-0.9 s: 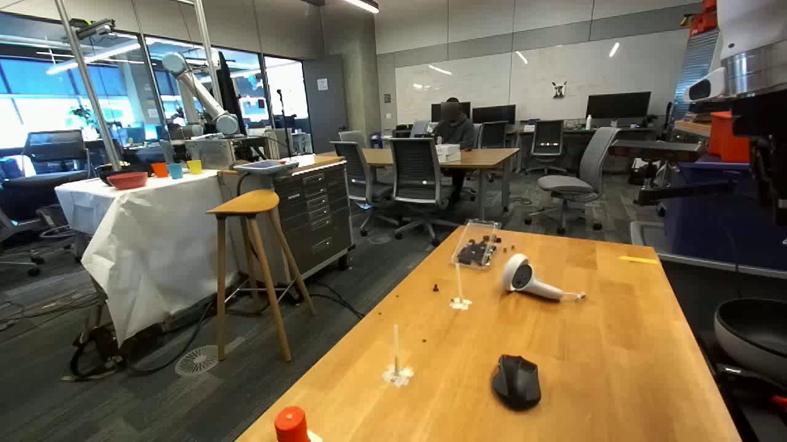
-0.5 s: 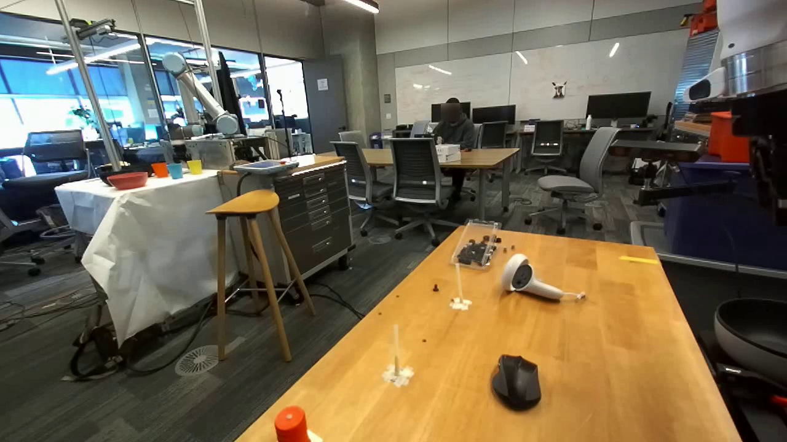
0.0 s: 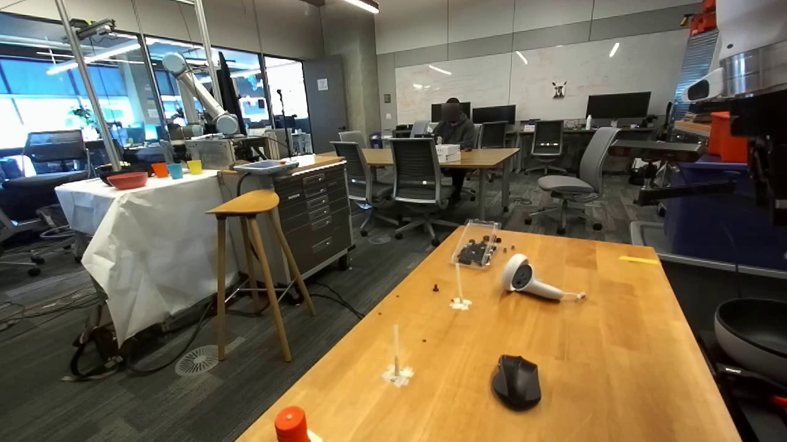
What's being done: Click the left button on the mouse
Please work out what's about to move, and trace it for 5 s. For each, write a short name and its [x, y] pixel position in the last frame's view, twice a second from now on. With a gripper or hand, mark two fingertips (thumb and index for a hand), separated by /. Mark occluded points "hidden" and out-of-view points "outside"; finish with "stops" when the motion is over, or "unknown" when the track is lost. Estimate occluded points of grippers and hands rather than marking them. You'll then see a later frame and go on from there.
human hand: outside outside [735, 199]/[716, 210] [737, 205]/[722, 221] [739, 210]/[726, 226] [740, 215]/[727, 227] [742, 220]/[729, 227] [745, 210]/[731, 216] [749, 189]/[734, 198] [754, 168]/[738, 178] [759, 147]/[744, 155]
gripper: [768, 205]/[784, 224] [644, 202]/[642, 220] [558, 239]/[547, 258] [514, 285]/[506, 300] [496, 322]/[495, 325] [502, 344]/[500, 348] [504, 352]/[502, 356] [502, 350]/[500, 355] [492, 329]/[490, 333] [497, 301]/[495, 305] [505, 264]/[498, 275]

